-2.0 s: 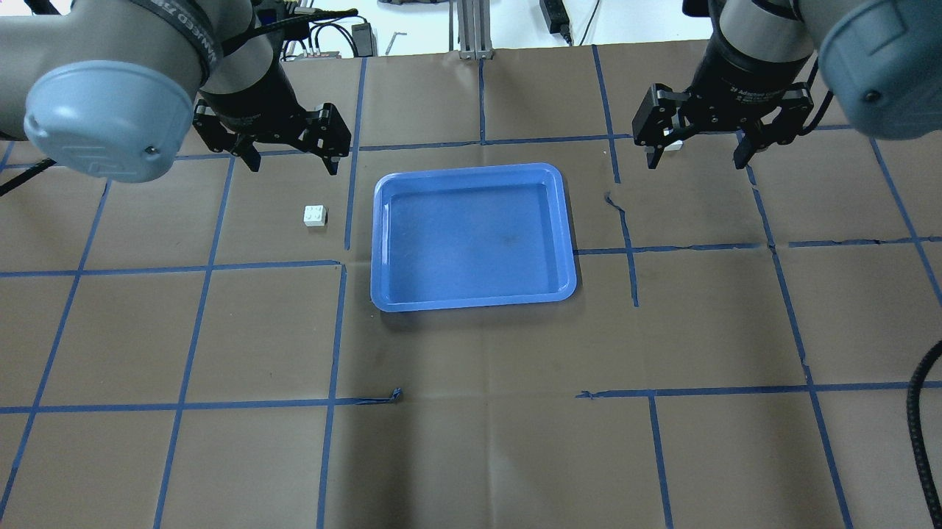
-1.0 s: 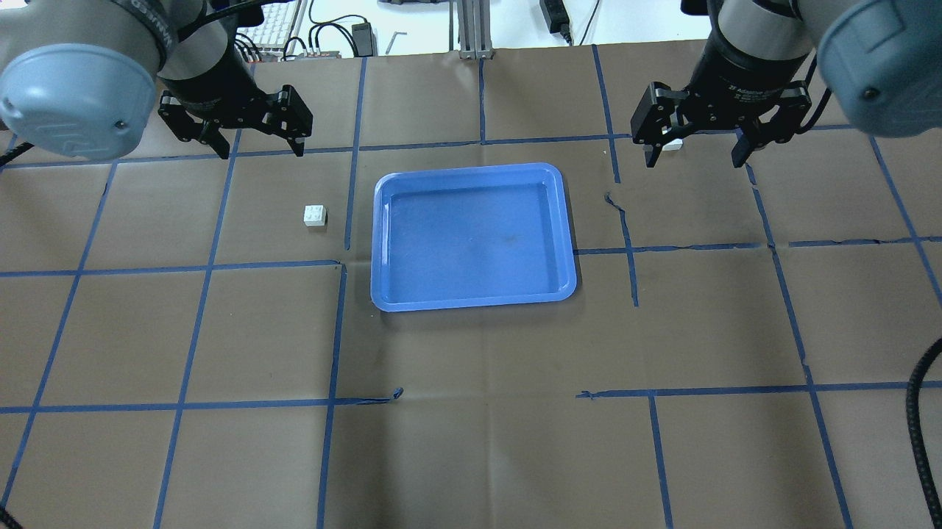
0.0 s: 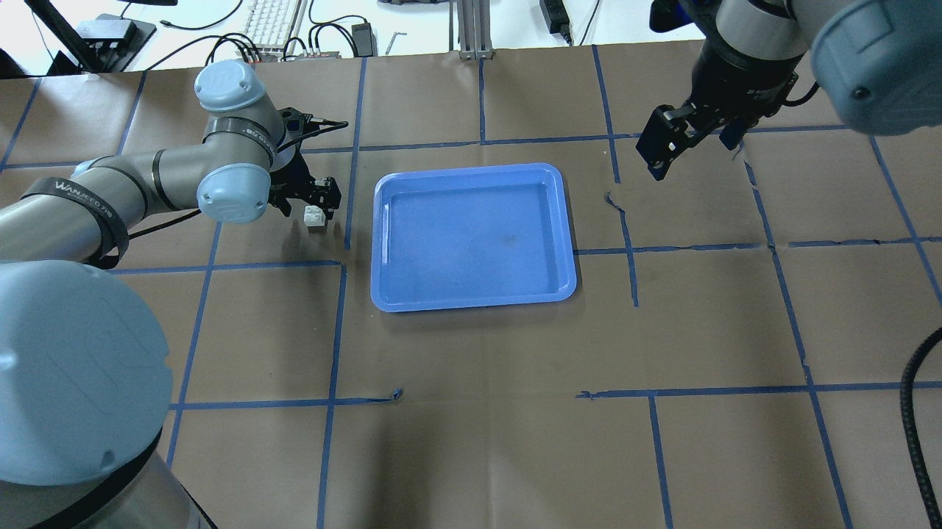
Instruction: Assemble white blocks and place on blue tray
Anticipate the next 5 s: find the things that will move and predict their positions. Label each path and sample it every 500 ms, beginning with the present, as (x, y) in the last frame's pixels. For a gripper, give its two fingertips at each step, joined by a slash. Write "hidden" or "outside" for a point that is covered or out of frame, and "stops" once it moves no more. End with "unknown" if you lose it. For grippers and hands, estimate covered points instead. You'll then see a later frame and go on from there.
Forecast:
white block: (315, 216) (309, 213) (344, 200) (400, 218) (450, 241) (467, 250) stops
white block: hidden (671, 140) (671, 140) (671, 140) (671, 140) (671, 140) (671, 140) (672, 138) (676, 129) (676, 110) (629, 134)
robot's left gripper: (288, 208)/(328, 211) (301, 210)/(318, 211) (337, 196)/(354, 204) (415, 214)/(425, 229) (446, 231)/(449, 248) (464, 238)/(465, 256) (465, 223)/(467, 260) (434, 192)/(439, 244) (323, 179)/(342, 238) (268, 185)/(321, 228) (248, 188)/(326, 199)
robot's right gripper: (657, 173)/(722, 145) (680, 164)/(703, 112) (712, 118)/(698, 66) (730, 88)/(711, 44) (711, 114)/(699, 75) (686, 146)/(675, 110) (676, 162)/(666, 127) (672, 156)/(665, 131) (674, 140)/(670, 125) (678, 117)/(674, 101) (629, 145)/(625, 127)

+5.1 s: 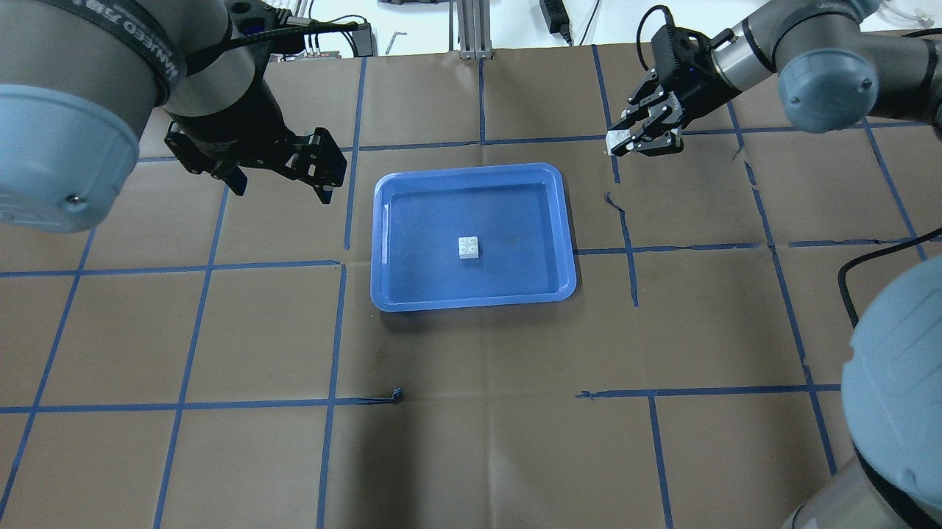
white block: (617, 141) (523, 183) (501, 218) (495, 230) (488, 237) (485, 246) stops
robot's right gripper: (611, 153)/(608, 135) (518, 194)/(519, 176) (495, 229)/(497, 211) (489, 241)/(489, 223) (484, 247)/(485, 230) (481, 256)/(482, 238) stops

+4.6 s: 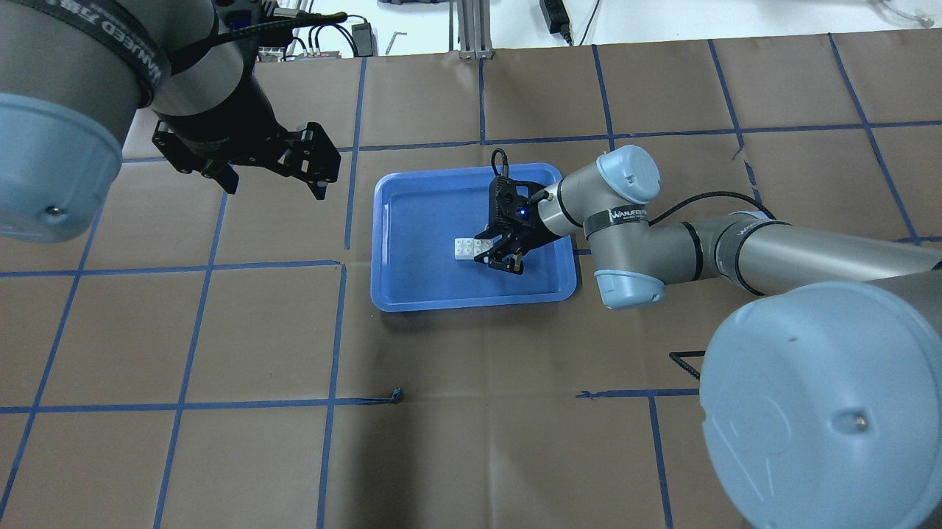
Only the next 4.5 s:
robot's right gripper: (479, 258)/(479, 241) (478, 257)/(479, 240) (478, 256)/(479, 238) (478, 259)/(480, 235) (479, 252)/(485, 216) (501, 216)/(521, 175) (558, 180)/(594, 146) (643, 145)/(702, 131) (658, 134)/(738, 134) (654, 155)/(737, 156)

